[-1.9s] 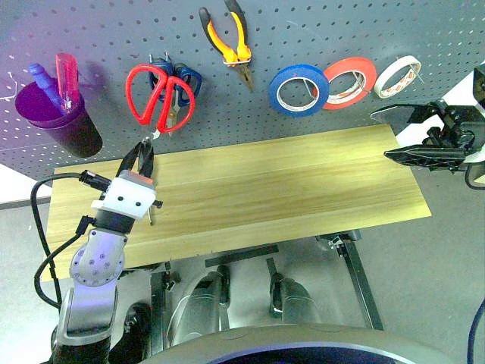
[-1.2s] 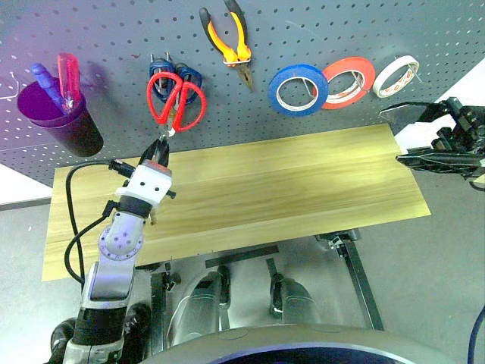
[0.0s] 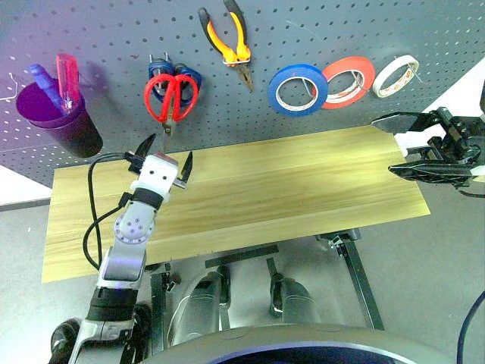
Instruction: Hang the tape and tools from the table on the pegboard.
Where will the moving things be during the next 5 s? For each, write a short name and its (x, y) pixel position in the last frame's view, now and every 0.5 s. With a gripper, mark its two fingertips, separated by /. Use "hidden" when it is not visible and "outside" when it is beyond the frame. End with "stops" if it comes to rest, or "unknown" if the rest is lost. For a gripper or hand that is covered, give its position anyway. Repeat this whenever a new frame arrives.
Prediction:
red-handled scissors: (171, 102) (172, 103) (178, 101) (181, 99) (177, 98) (171, 98) (171, 97) (171, 96) (172, 96) (172, 96) (180, 95)
orange and black screwdriver: hidden (147, 186) (149, 185) (151, 184) (149, 184) hidden hidden hidden (154, 194) (146, 158) (131, 121)
left gripper: (155, 133)/(191, 151) (137, 157)/(175, 174) (109, 187)/(156, 188) (114, 177)/(157, 175) (126, 173)/(165, 169) (131, 173)/(163, 169) (144, 172)/(154, 170) (147, 180)/(155, 179) (149, 182)/(159, 180) (137, 146)/(152, 147) (119, 108)/(139, 111)
right gripper: (371, 123)/(388, 168) (362, 123)/(378, 167) (347, 128)/(363, 171) (324, 152)/(333, 189) (324, 159)/(332, 196) (328, 161)/(335, 199) (330, 160)/(337, 198) (330, 159)/(339, 198) (332, 149)/(344, 190) (346, 127)/(358, 165) (348, 123)/(361, 160)

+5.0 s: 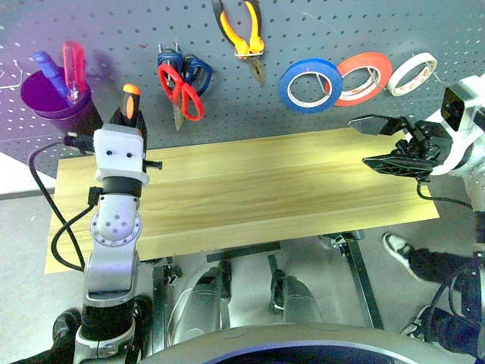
red-handled scissors: (180, 95) (185, 96) (189, 96) (193, 98) (193, 98) (192, 96) (191, 96) (189, 99) stops
orange and black screwdriver: (131, 121) hidden hidden hidden (59, 19) (72, 44) (58, 80) (52, 85) (67, 103) (82, 102) (95, 96)
left gripper: (119, 108)/(139, 111) (87, 70)/(111, 71) (56, 31)/(82, 32) (27, 0)/(55, 0) (38, 0)/(66, 0) (56, 30)/(80, 33) (42, 72)/(68, 74) (36, 79)/(63, 78) (18, 93)/(77, 90) (30, 66)/(90, 65) (17, 12)/(89, 12)
right gripper: (348, 123)/(361, 160) (347, 122)/(364, 161) (347, 122)/(367, 162) (346, 123)/(368, 163) (347, 126)/(370, 166) (350, 125)/(374, 165) (346, 126)/(370, 165) stops

